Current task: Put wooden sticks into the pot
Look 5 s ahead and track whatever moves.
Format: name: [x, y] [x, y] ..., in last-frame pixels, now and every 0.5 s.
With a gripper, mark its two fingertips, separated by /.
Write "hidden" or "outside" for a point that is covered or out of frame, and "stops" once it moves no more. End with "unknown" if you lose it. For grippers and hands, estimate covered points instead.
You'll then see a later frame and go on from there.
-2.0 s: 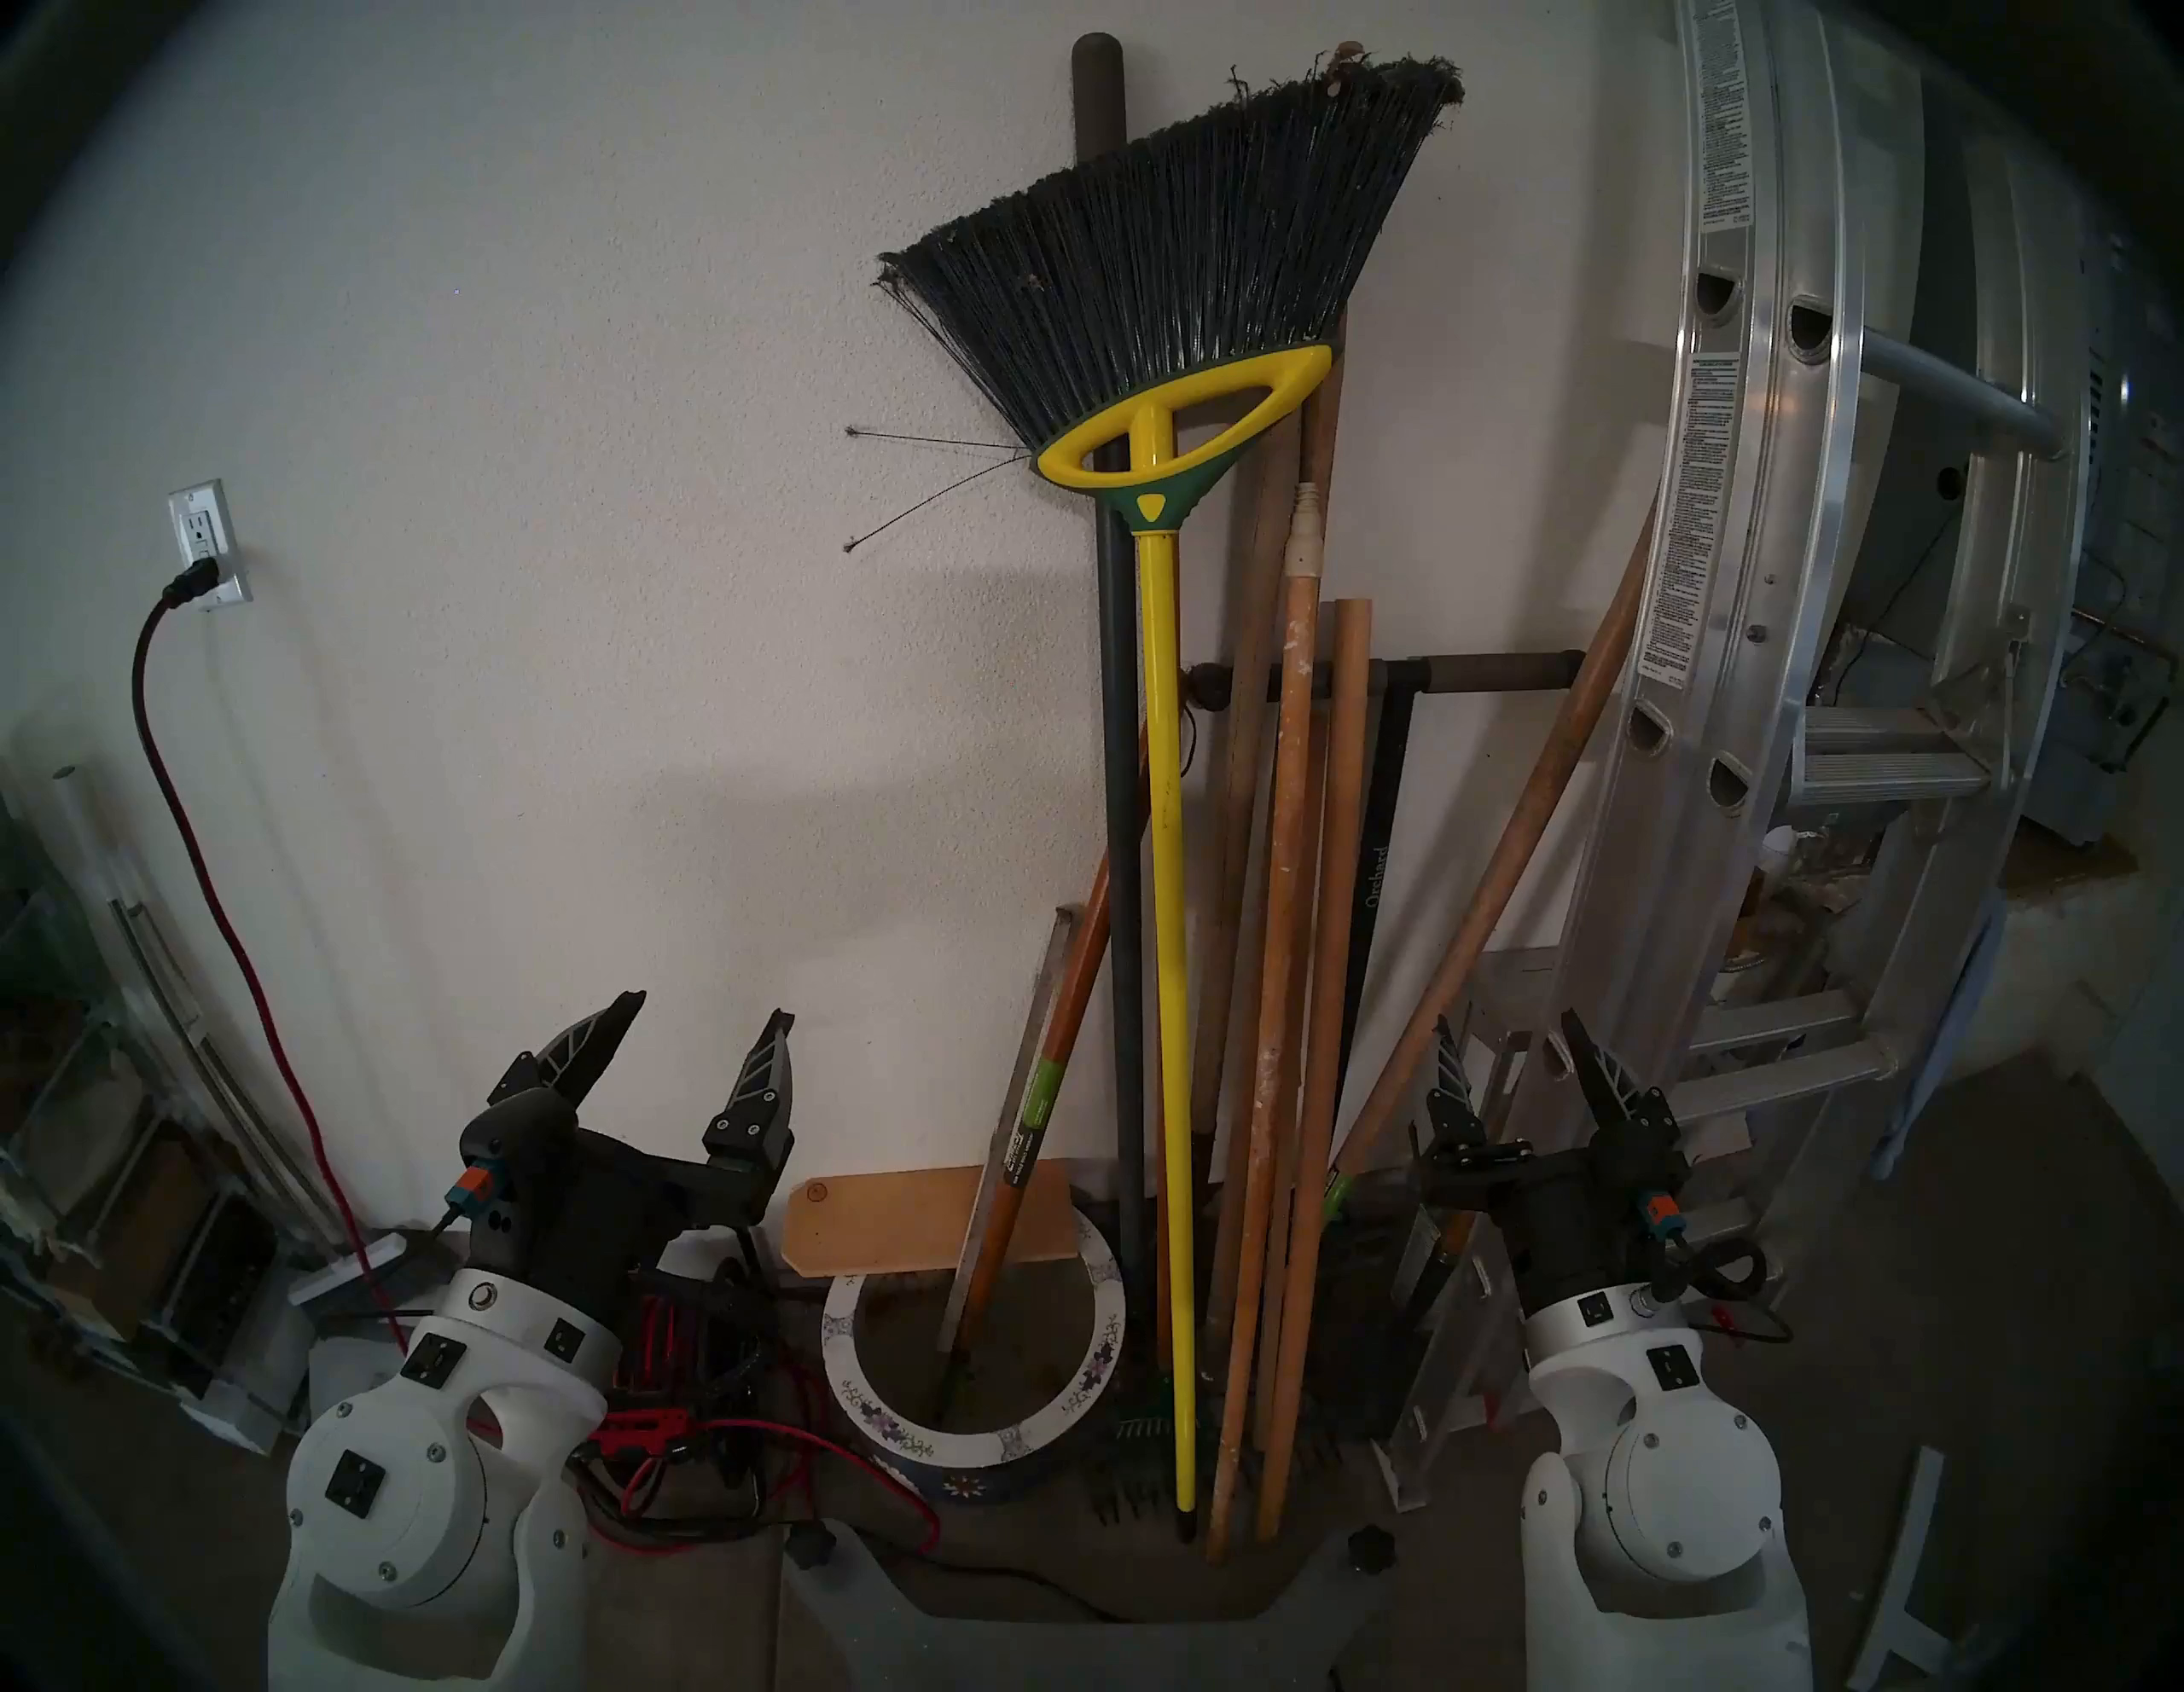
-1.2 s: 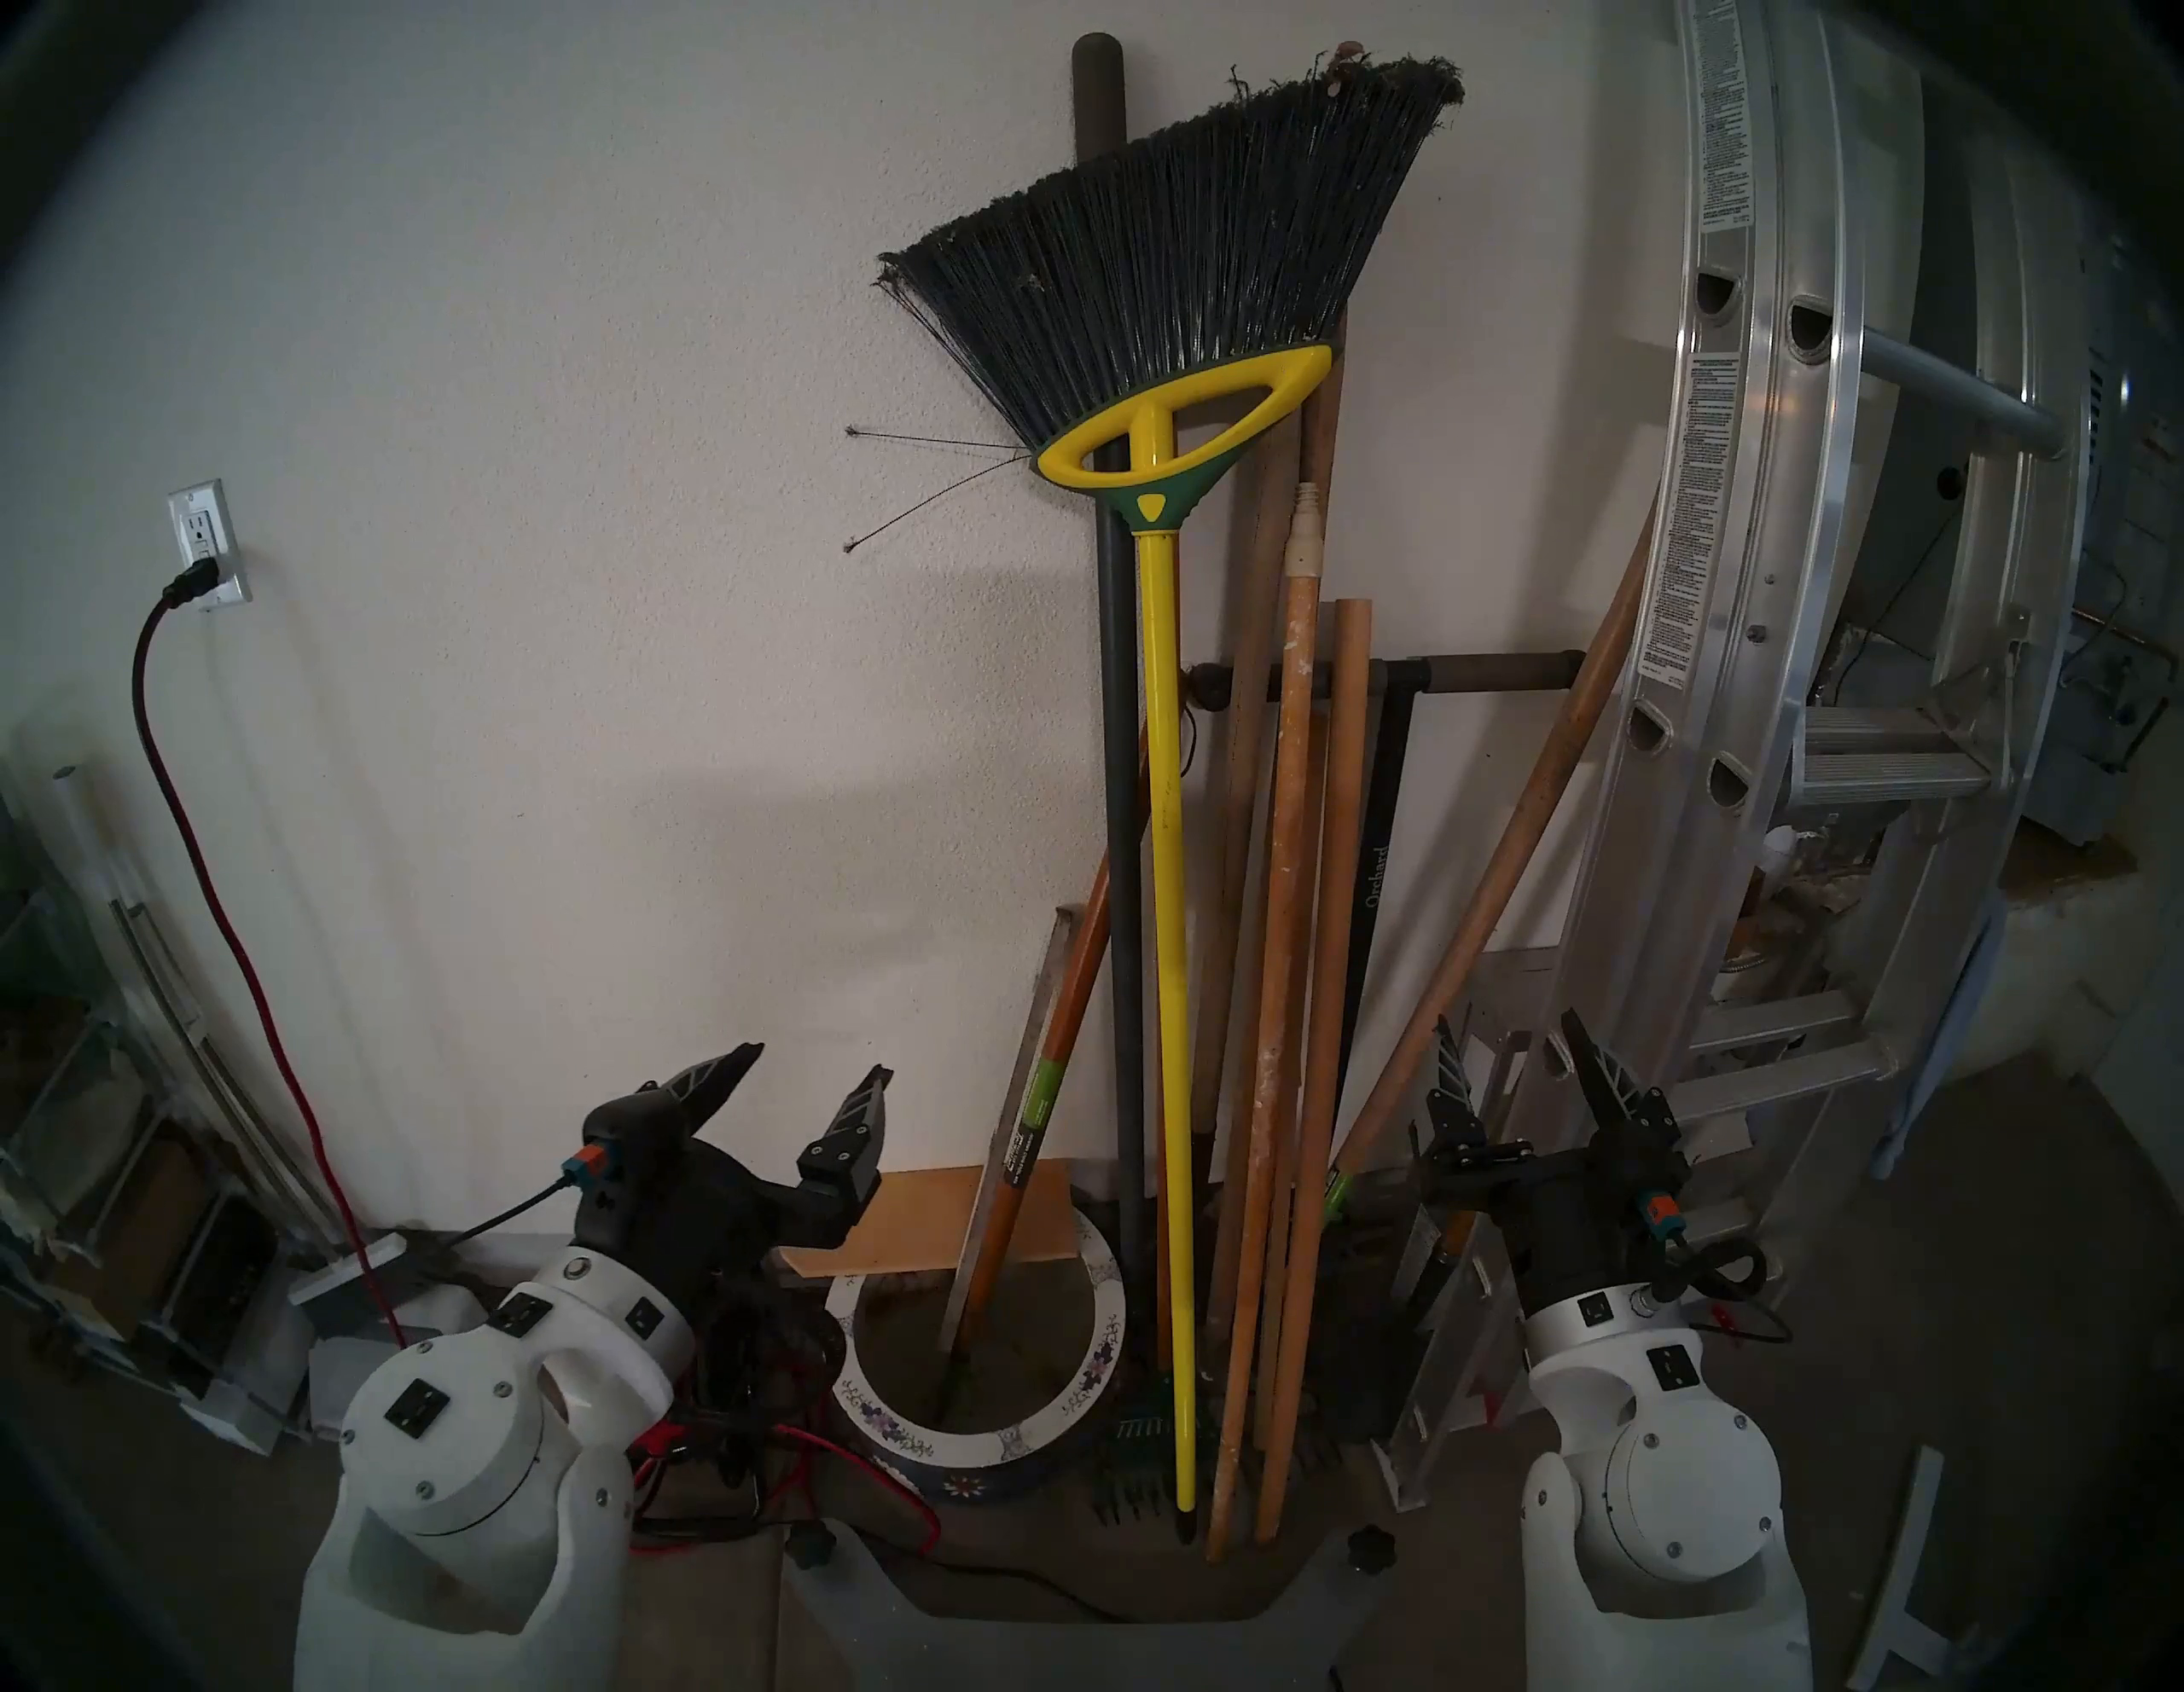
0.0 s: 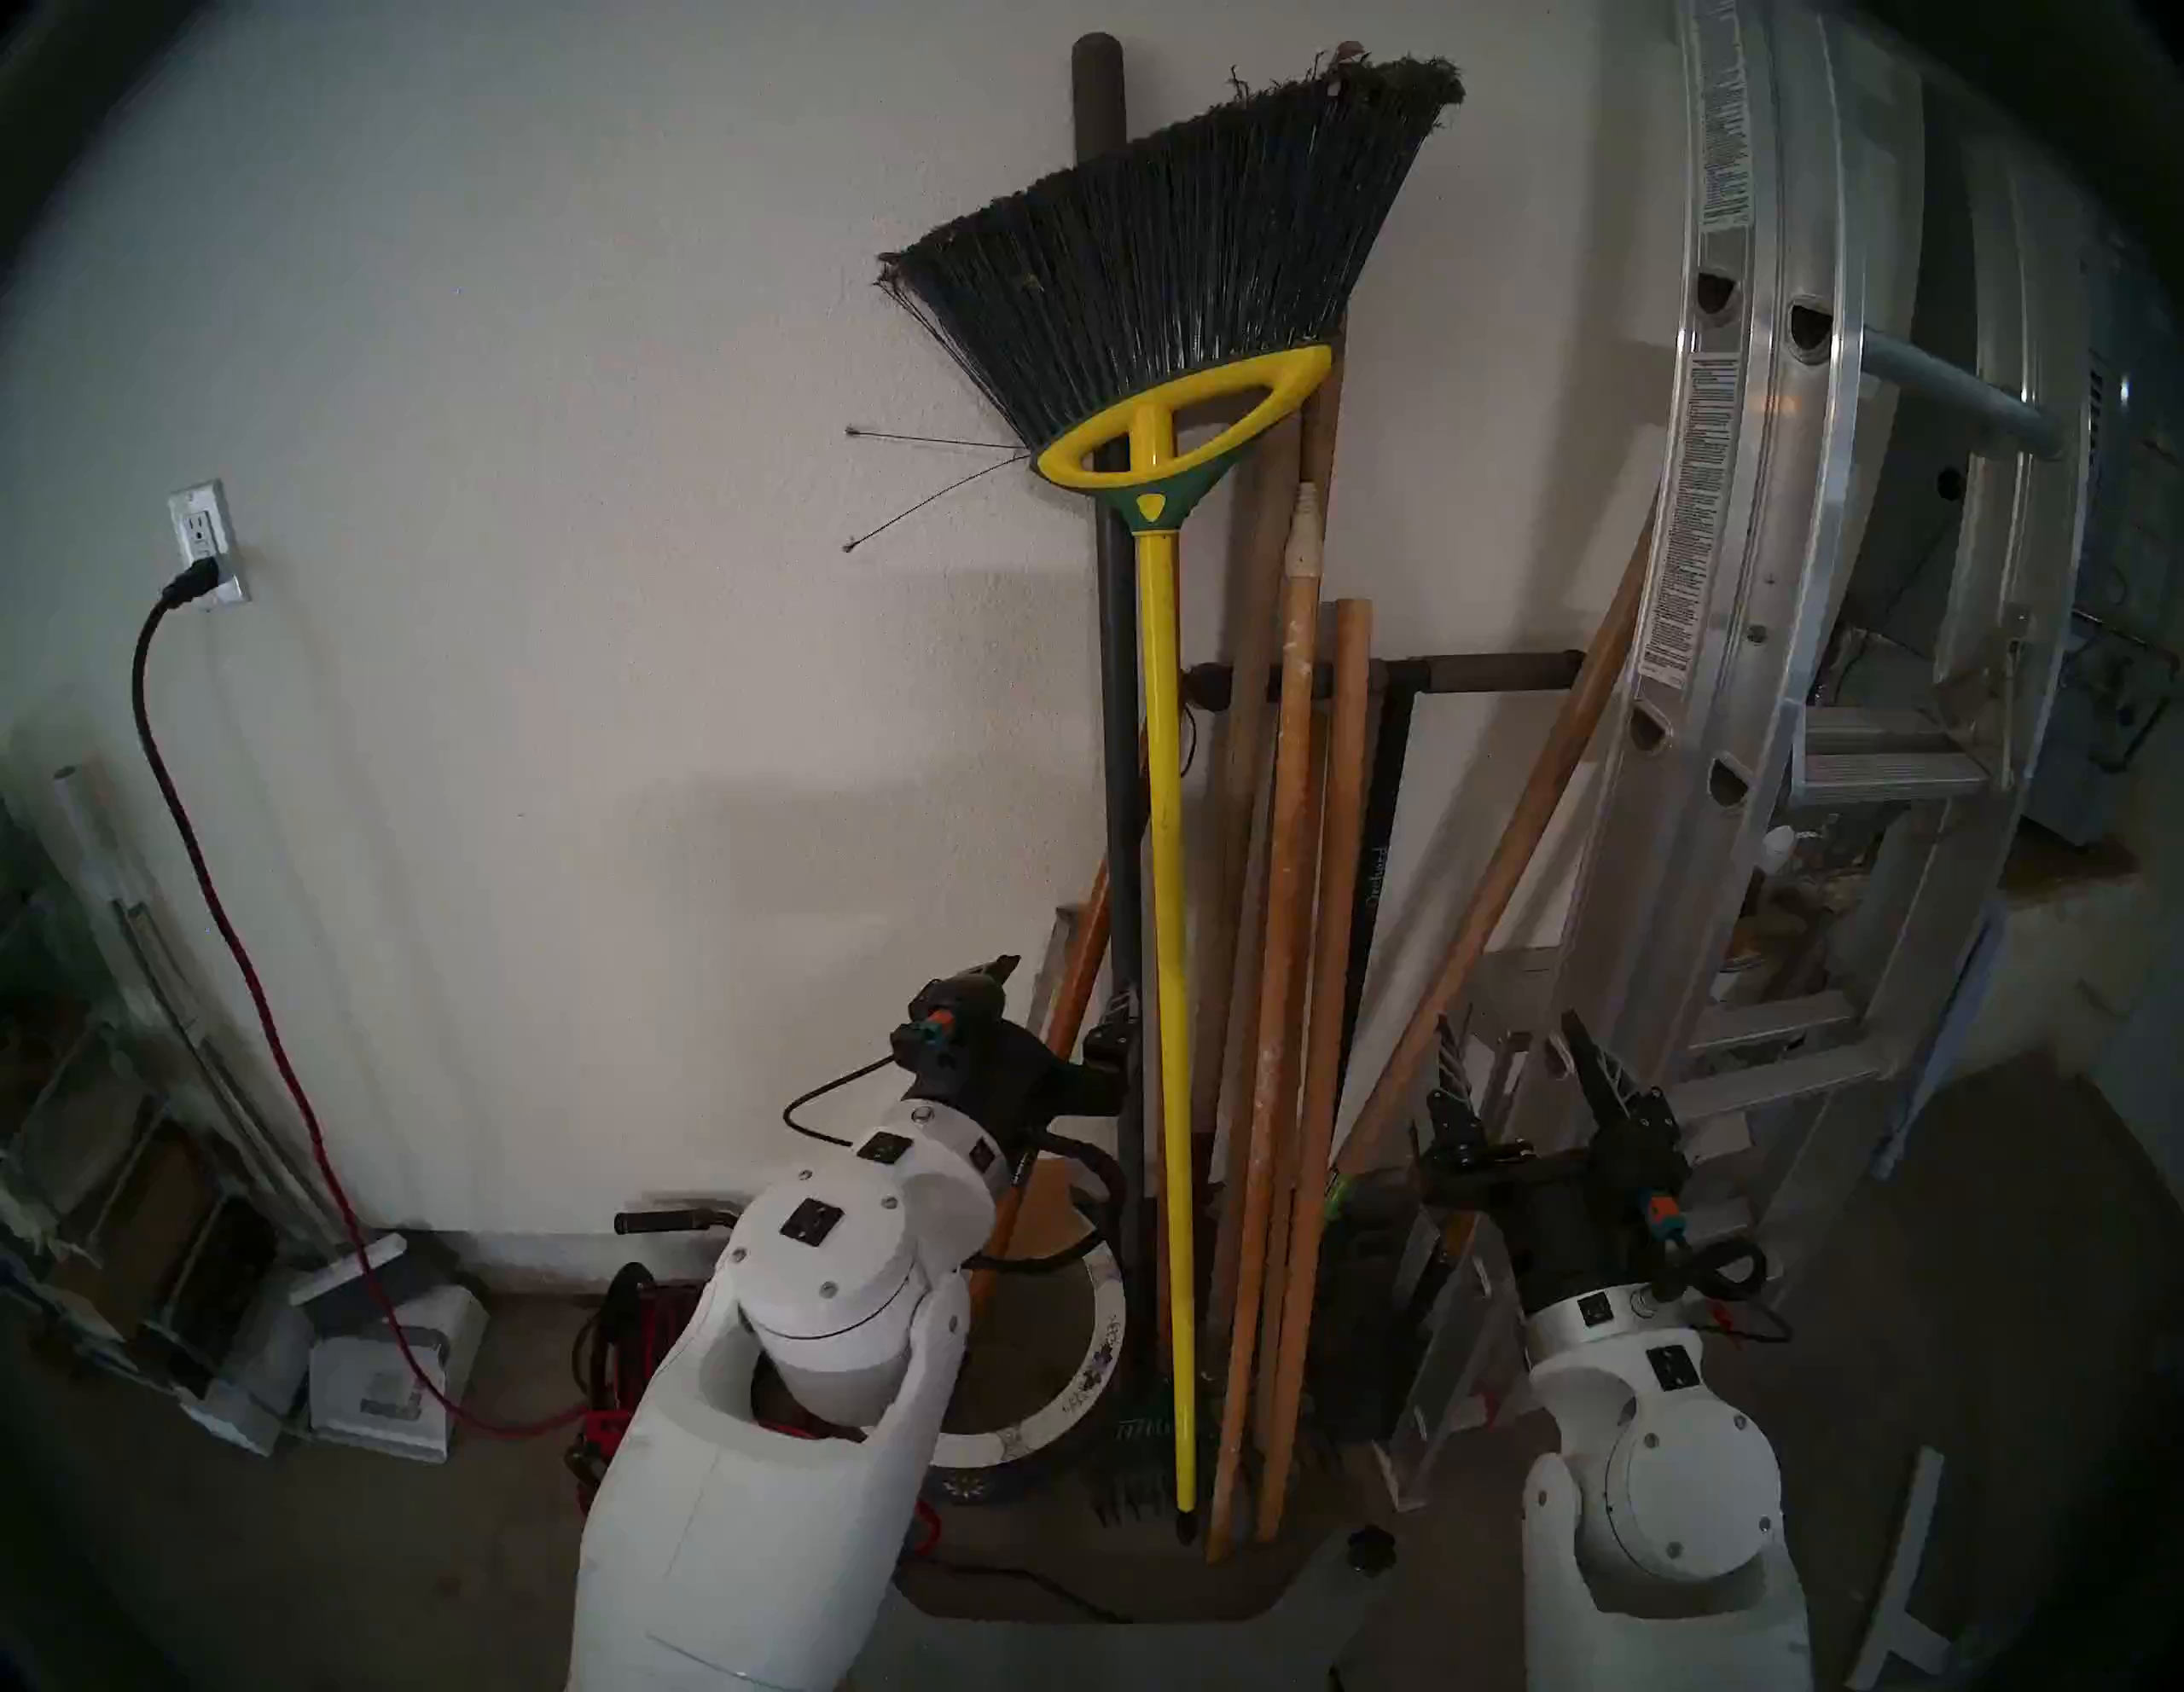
robot's left gripper: [1015, 961]/[1123, 980] [1082, 928]/[1185, 949] [1126, 925]/[1223, 946] [1153, 909]/[1245, 928] [1144, 926]/[1231, 941] [1157, 954]/[1245, 970] [1121, 1015]/[1209, 1033] [1108, 1069]/[1195, 1091] [1101, 1118]/[1185, 1136] [1122, 1122]/[1125, 1123] [1086, 1129]/[1171, 1151]

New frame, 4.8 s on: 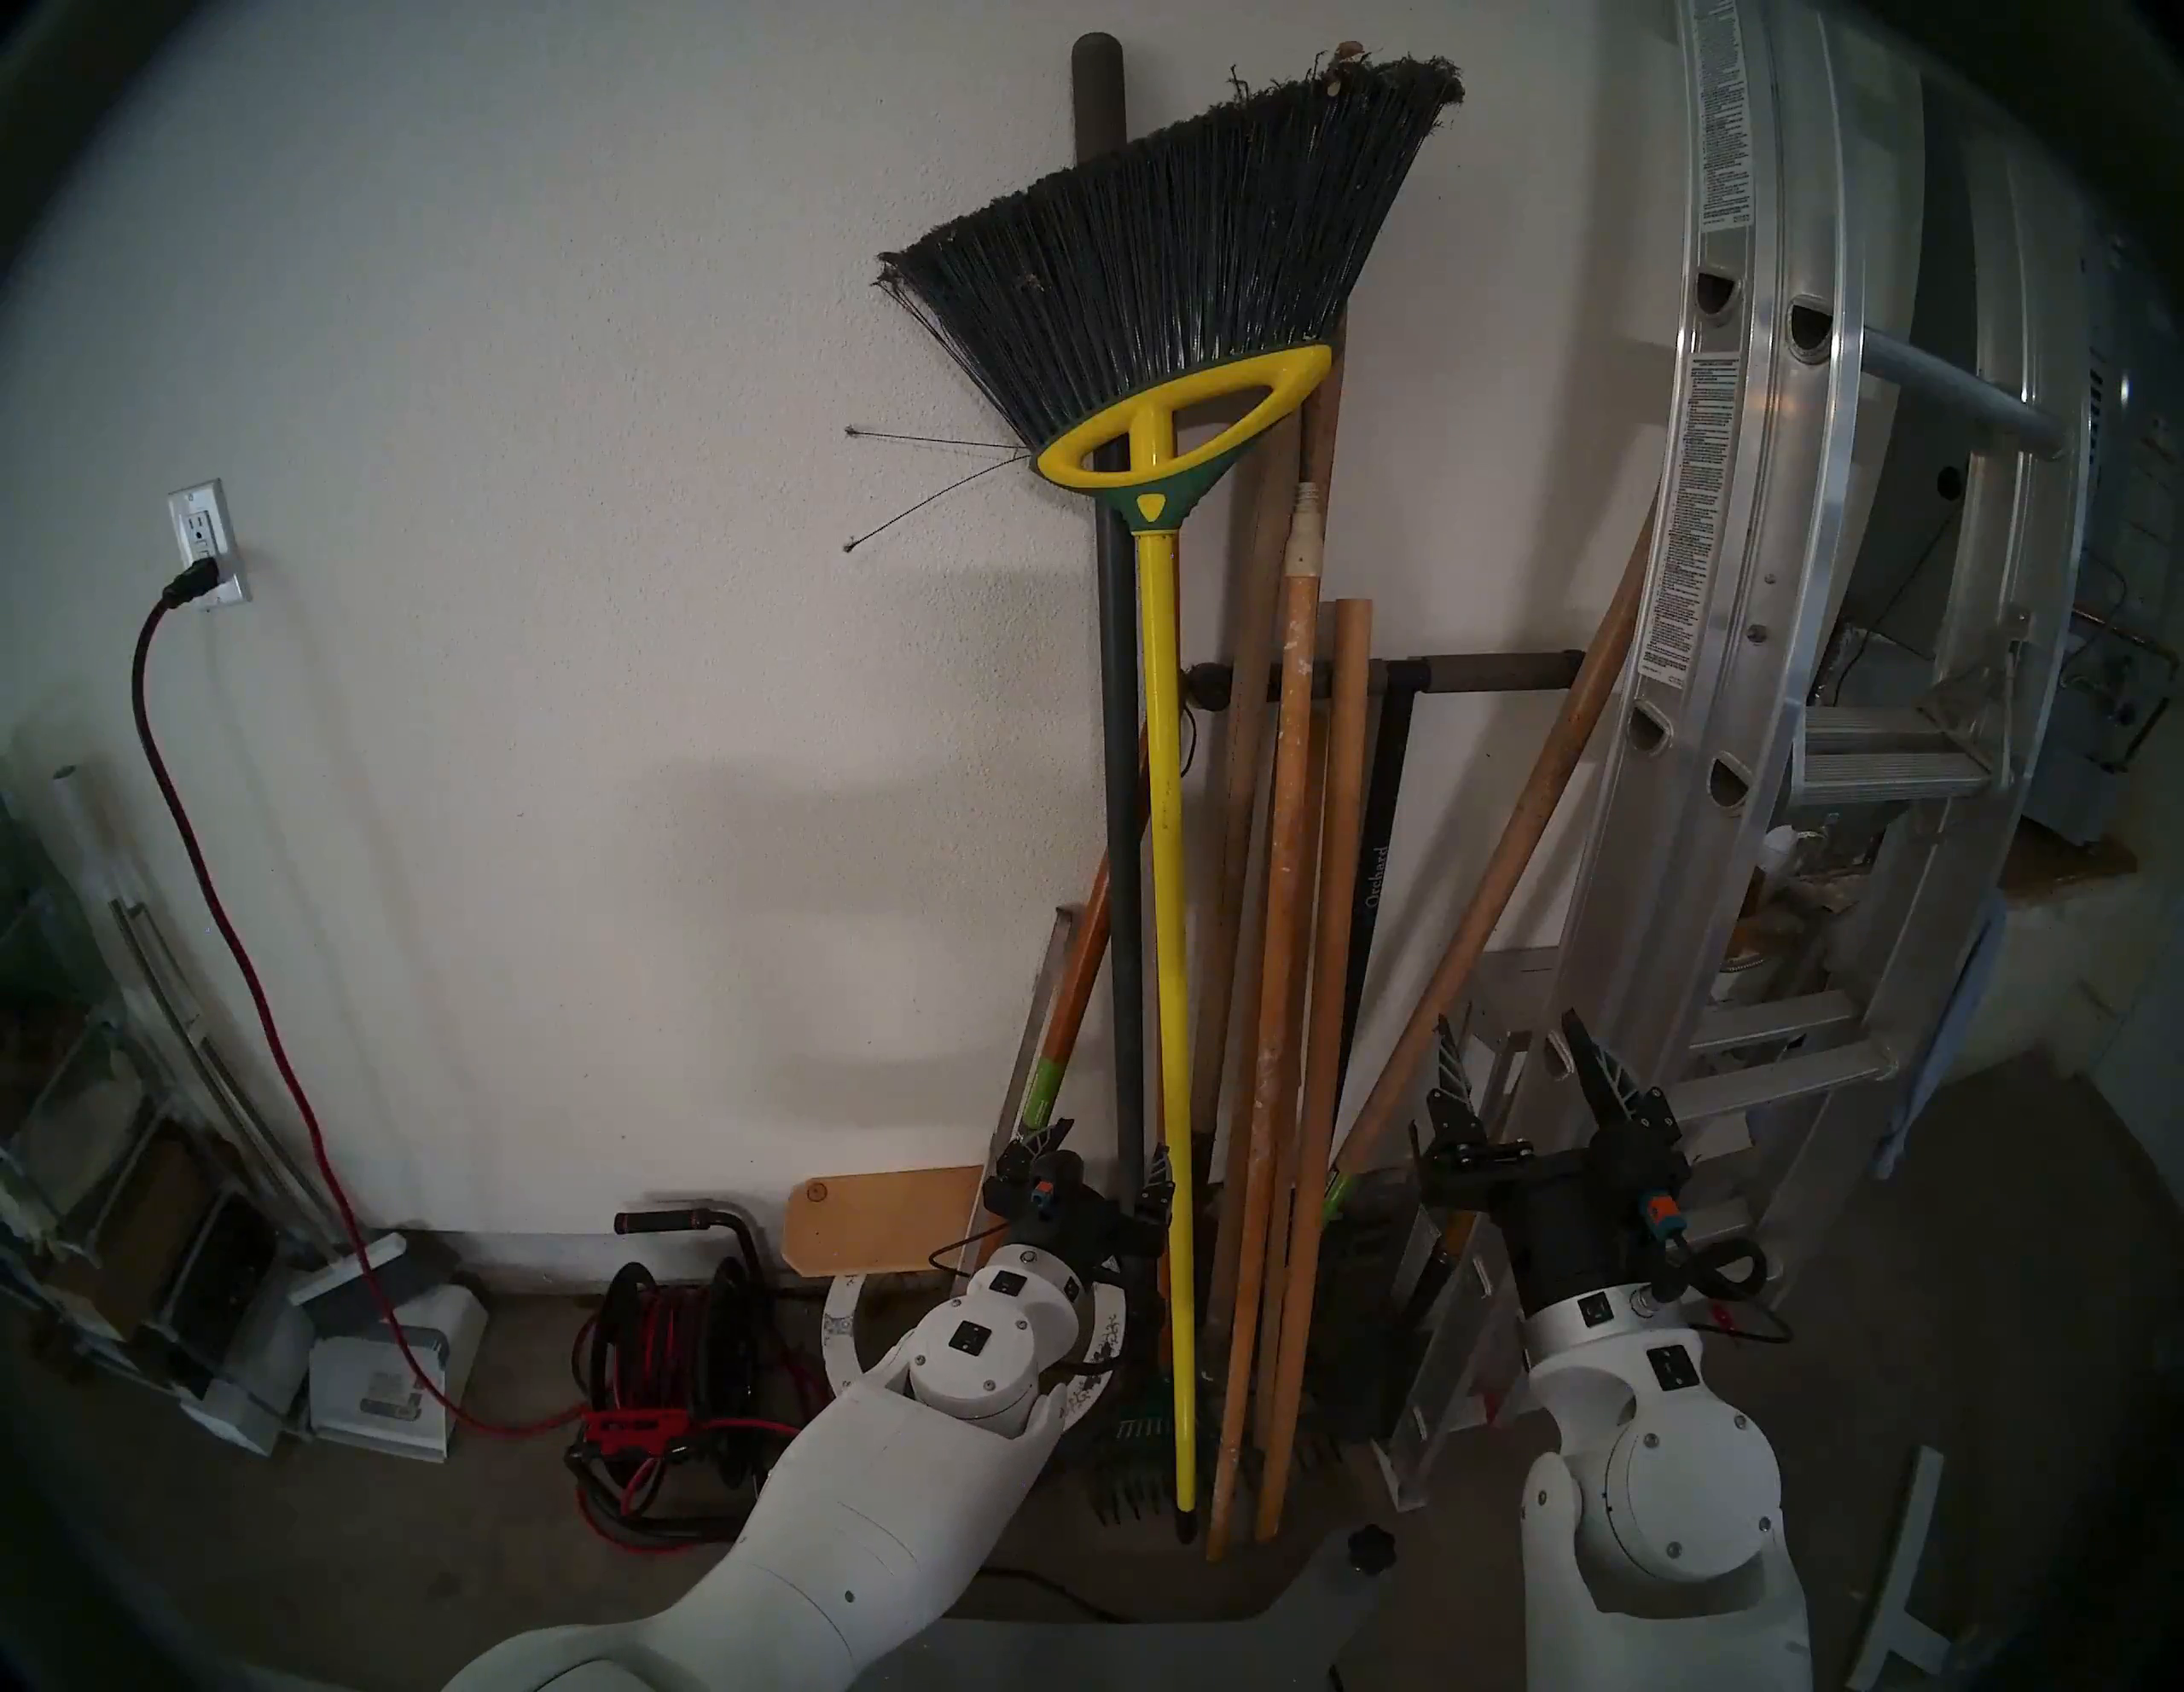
robot's left gripper: [1076, 1122]/[1161, 1144] [1115, 1118]/[1200, 1141] [1145, 1133]/[1229, 1157] [1185, 1146]/[1196, 1149] [1171, 1120]/[1174, 1122] [1112, 1121]/[1194, 1148] [1150, 1127]/[1231, 1154] [1151, 1140]/[1231, 1167] [1167, 1126]/[1237, 1150] [1183, 1137]/[1202, 1145] [1138, 1127]/[1156, 1137]

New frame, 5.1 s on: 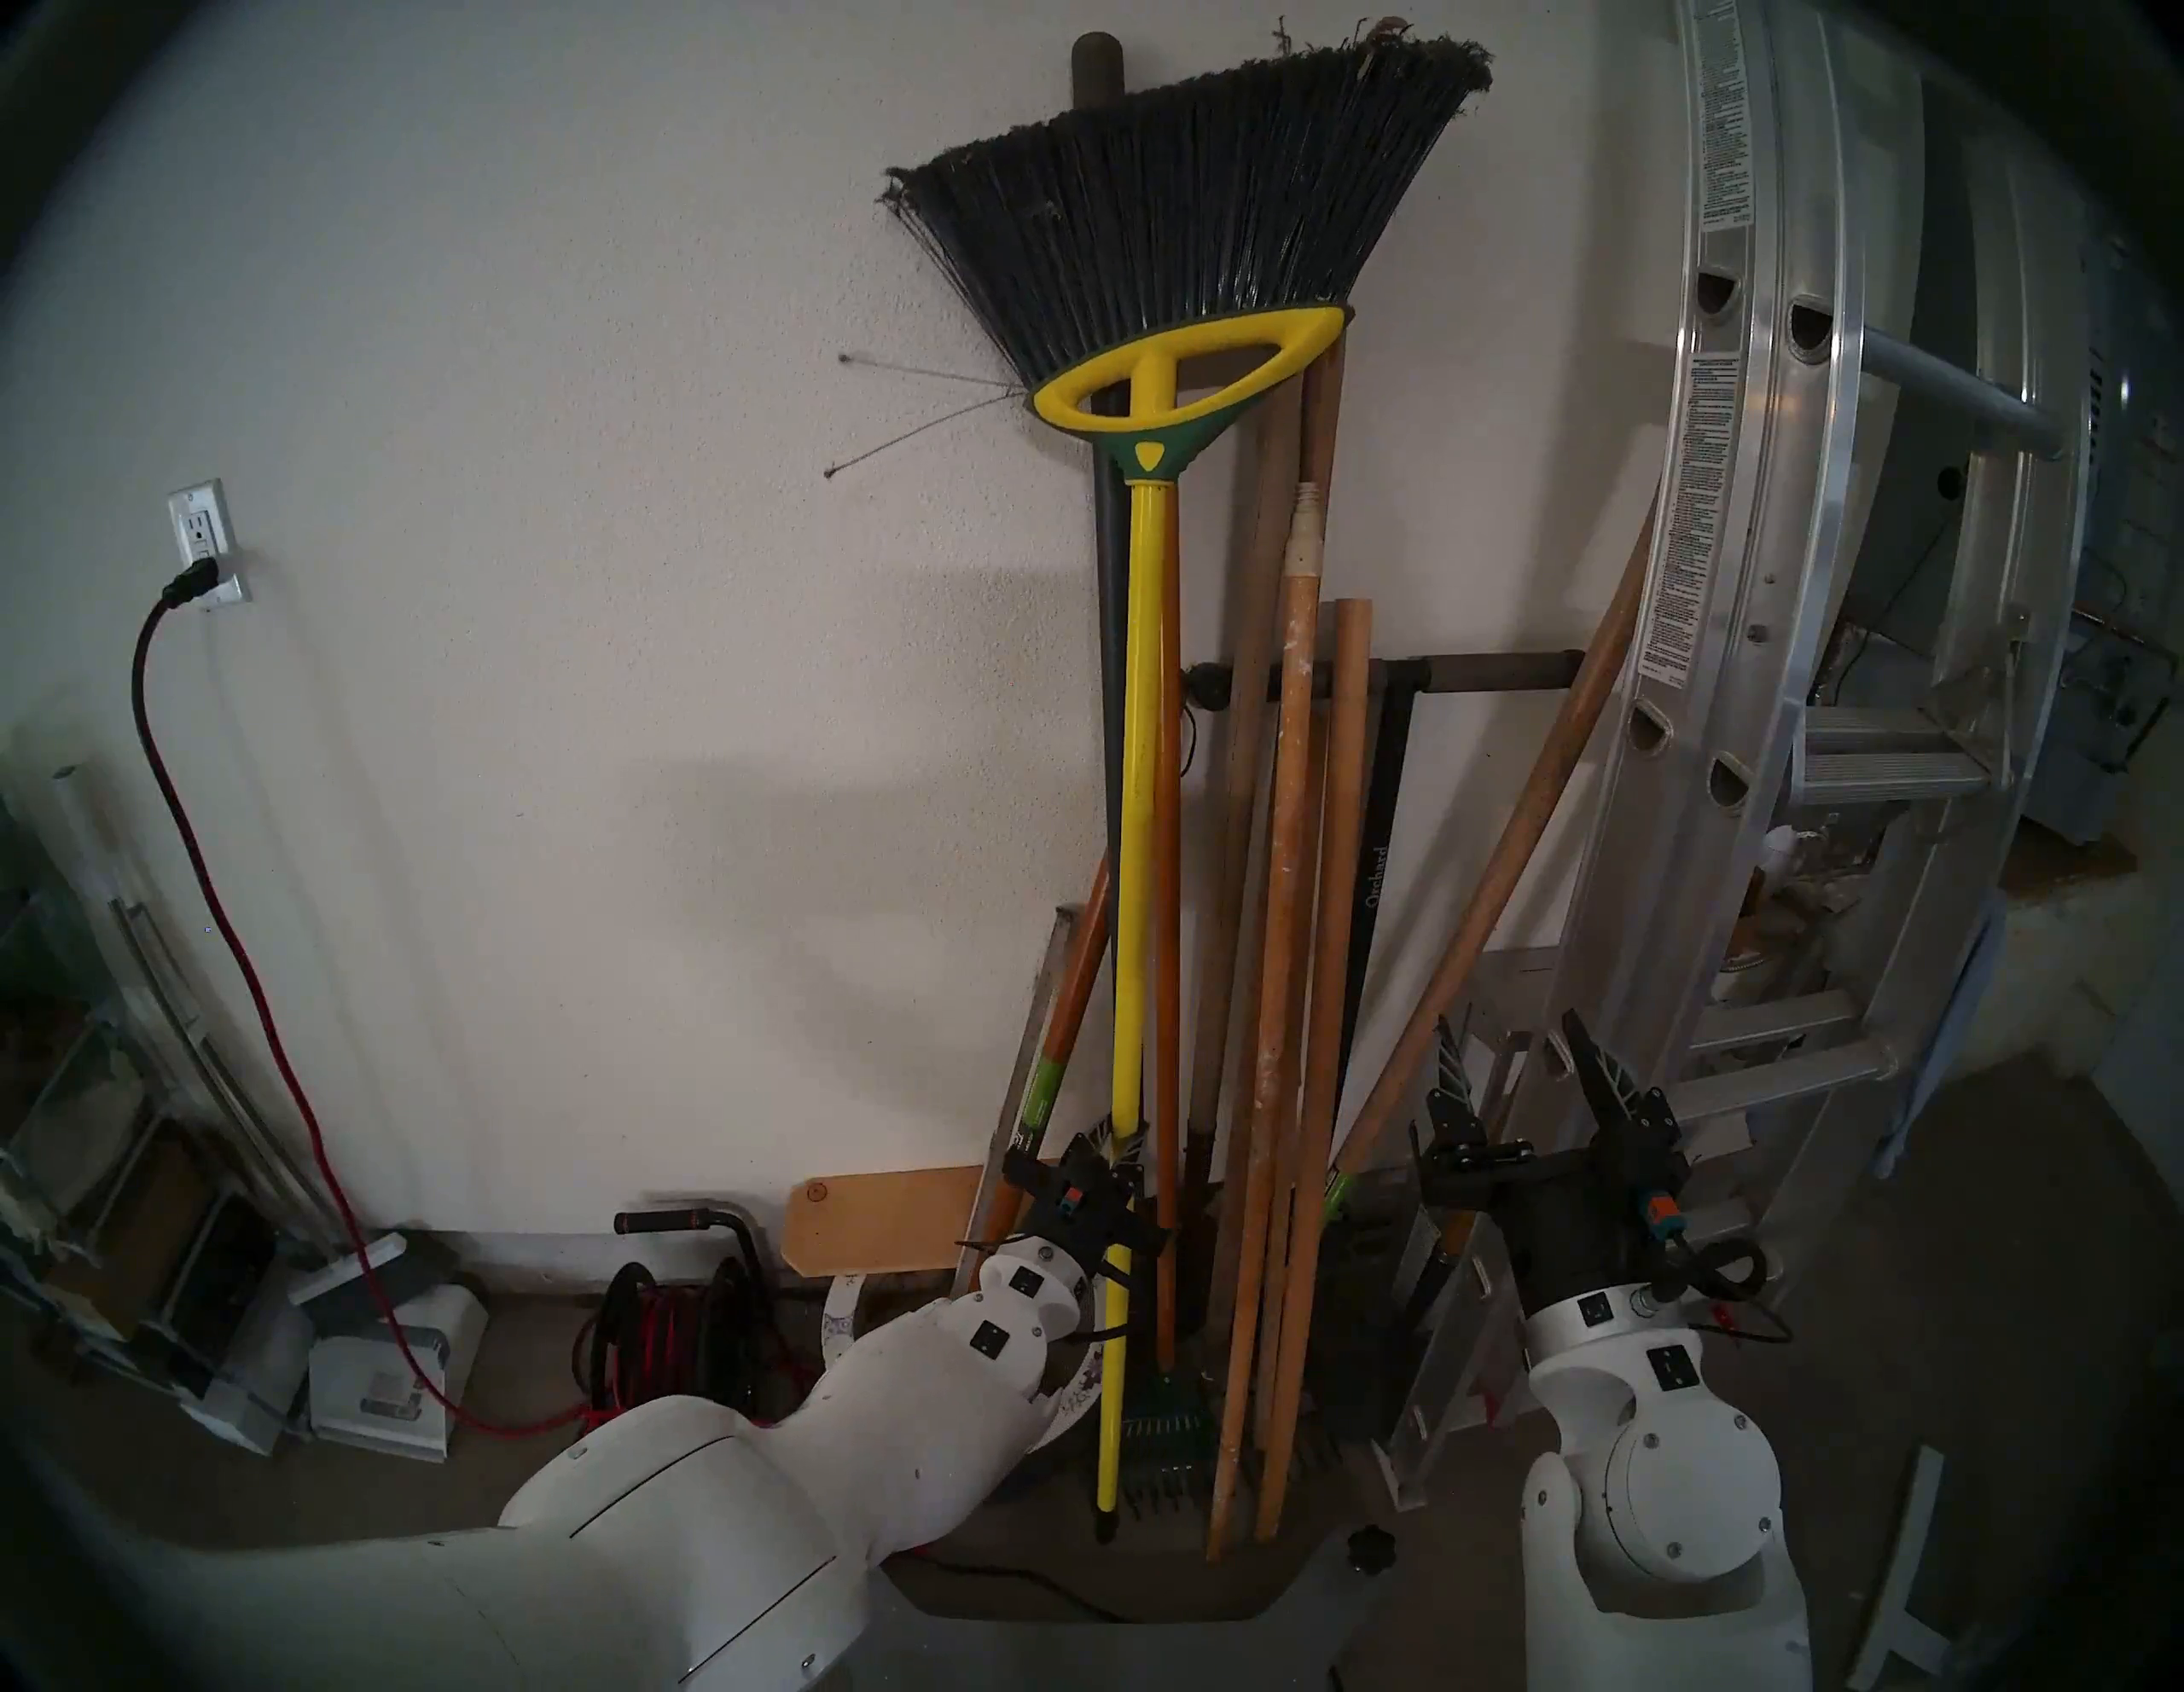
yellow broom with black bristles: [1143, 710] [1109, 620] [1075, 530] [1020, 443] [916, 395] [888, 386] [912, 403] [912, 439] [817, 546] [752, 619] [744, 645]
robot's left gripper: [1130, 1114]/[1148, 1124] [1114, 1019]/[1134, 1027] [1092, 942]/[1113, 949] [1061, 872]/[1083, 880] [977, 780]/[1001, 789] [919, 747]/[942, 758] [912, 826]/[932, 838] [890, 886]/[910, 894] [828, 994]/[848, 998] [818, 1040]/[837, 1042] [811, 1034]/[830, 1035]

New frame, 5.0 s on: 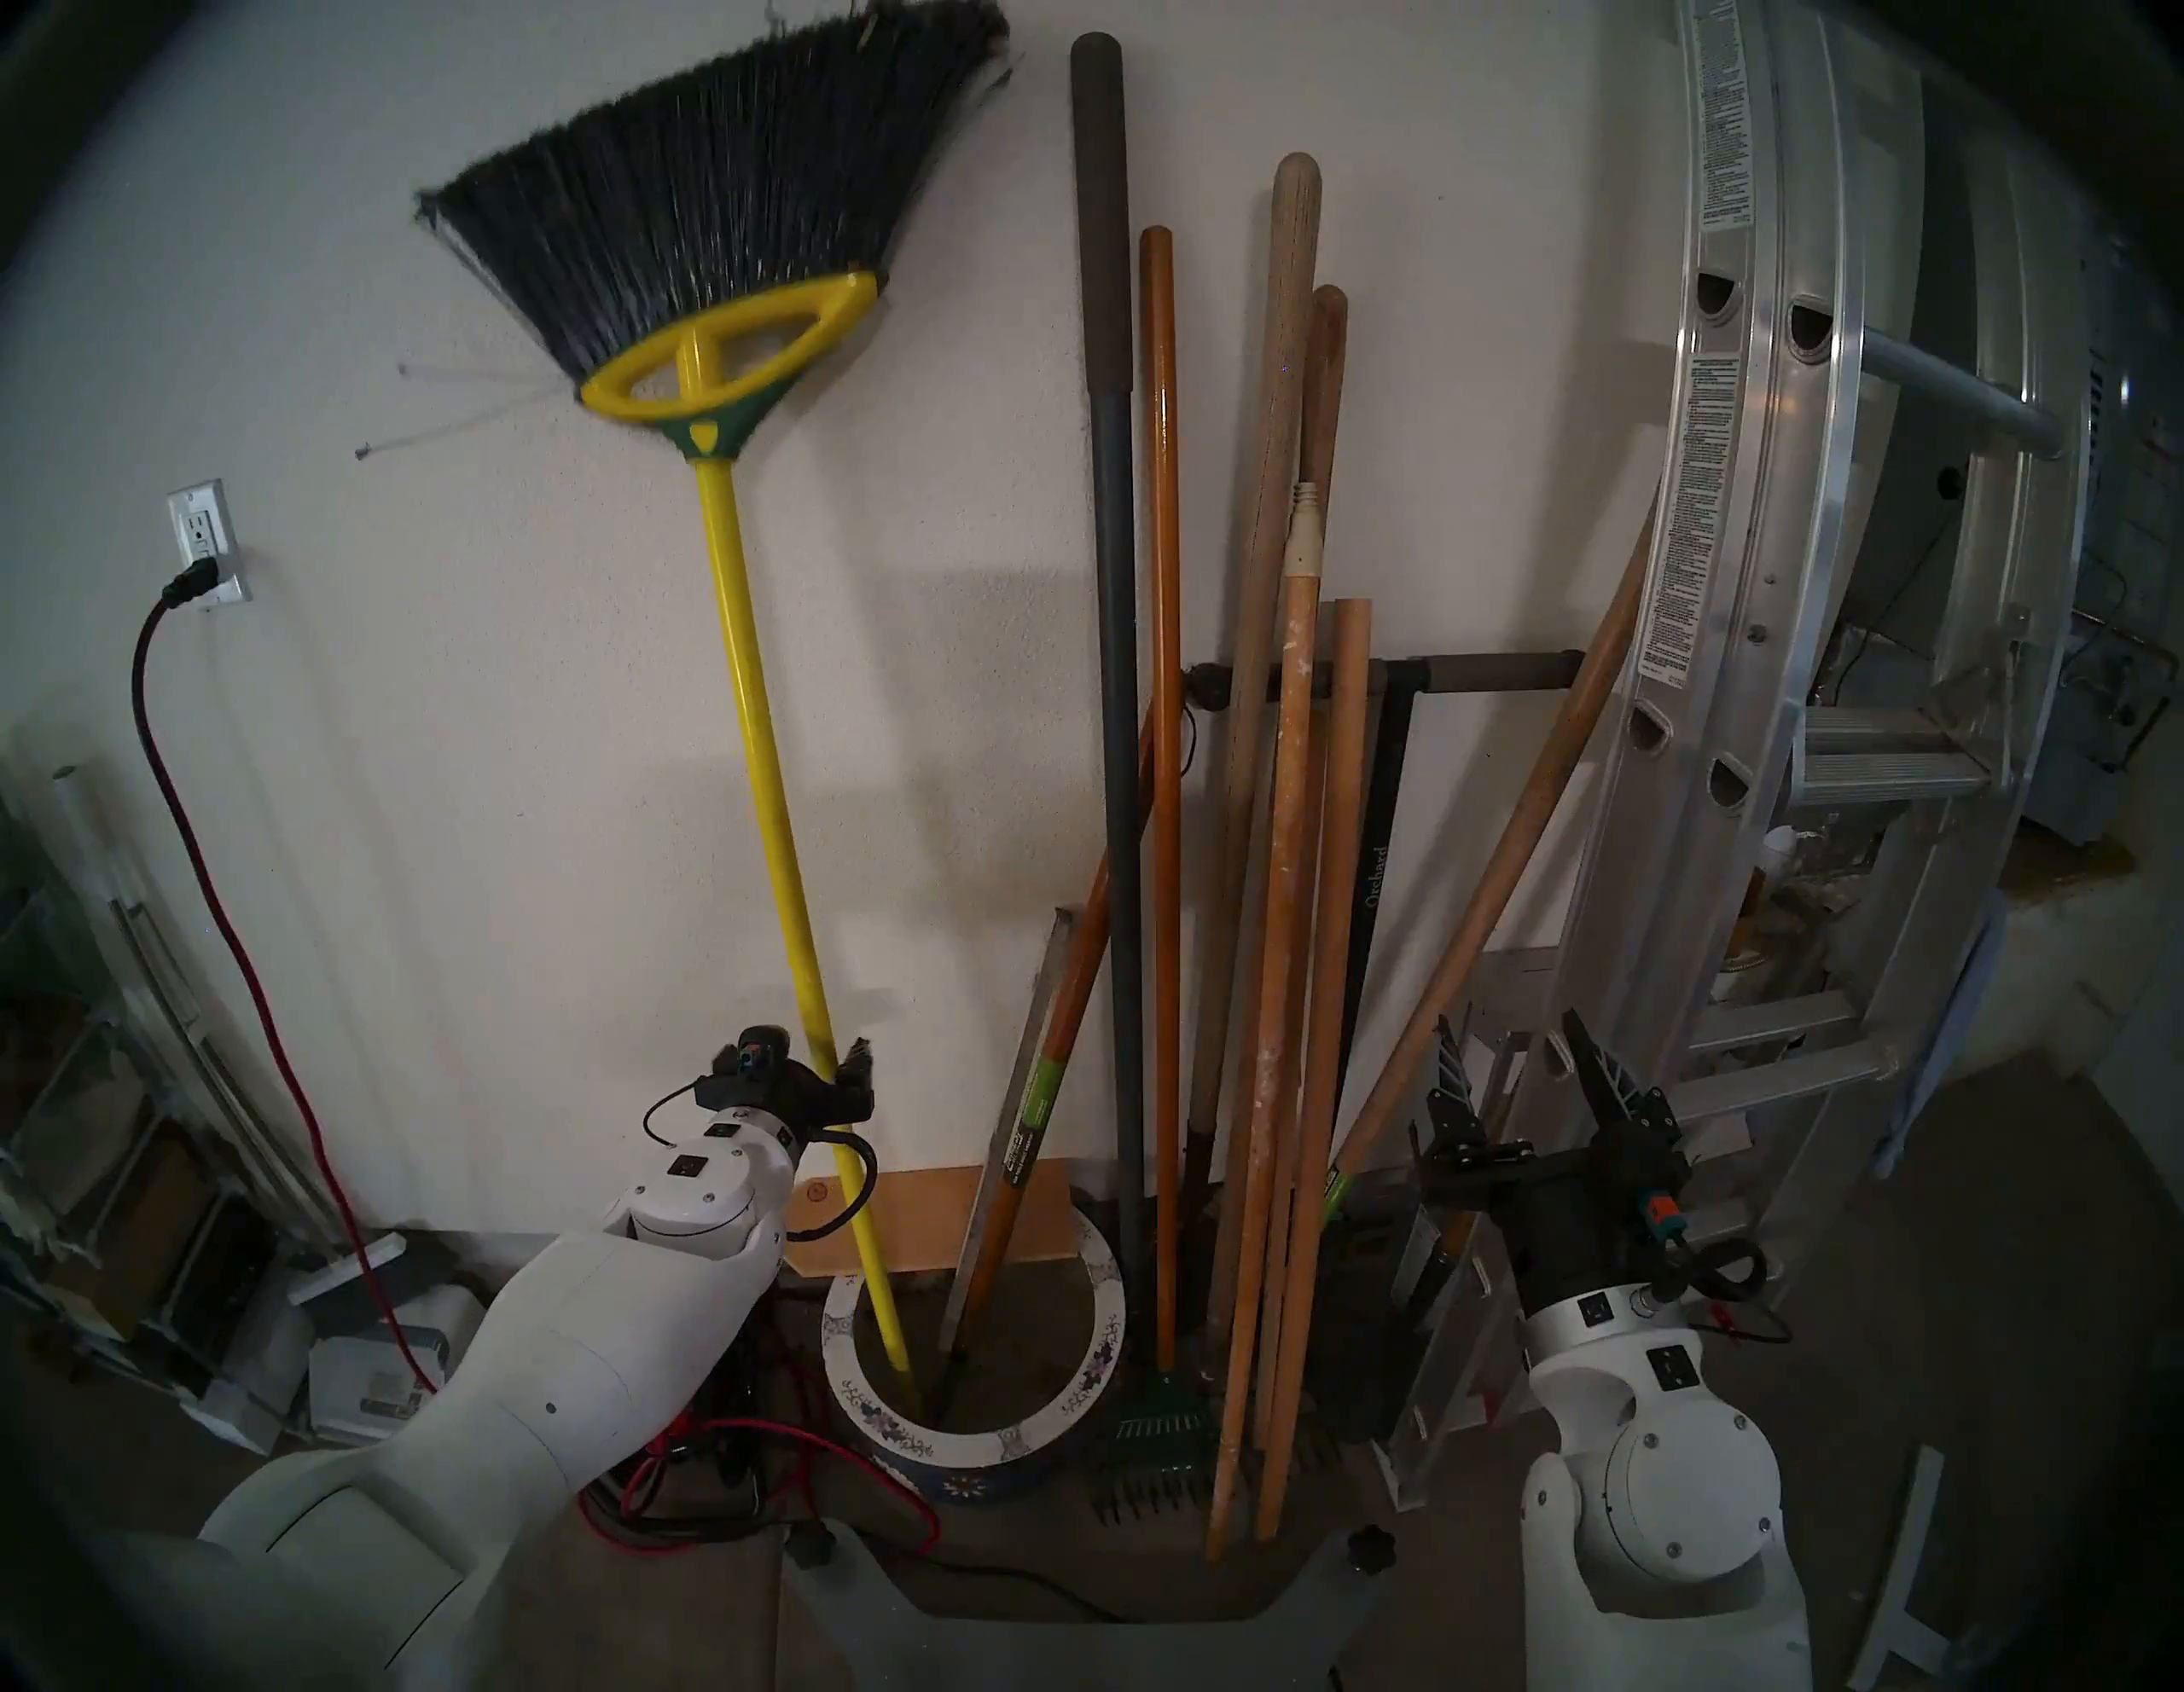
robot's left gripper: [811, 1034]/[830, 1035] [791, 961]/[876, 975] [781, 962]/[871, 988] [757, 957]/[853, 994] [710, 943]/[814, 978] [670, 975]/[778, 1006] [648, 996]/[758, 1027] stops
robot's right gripper: [1565, 1029]/[1444, 1027] [1565, 1029]/[1444, 1027] [1565, 1029]/[1444, 1027] [1564, 1029]/[1444, 1027] [1565, 1029]/[1444, 1027] [1518, 1066]/[1402, 1076] [1478, 1021]/[1370, 1041] [1397, 988]/[1298, 1013] [1323, 977]/[1231, 1003] [1296, 970]/[1211, 995] [1294, 961]/[1213, 984]

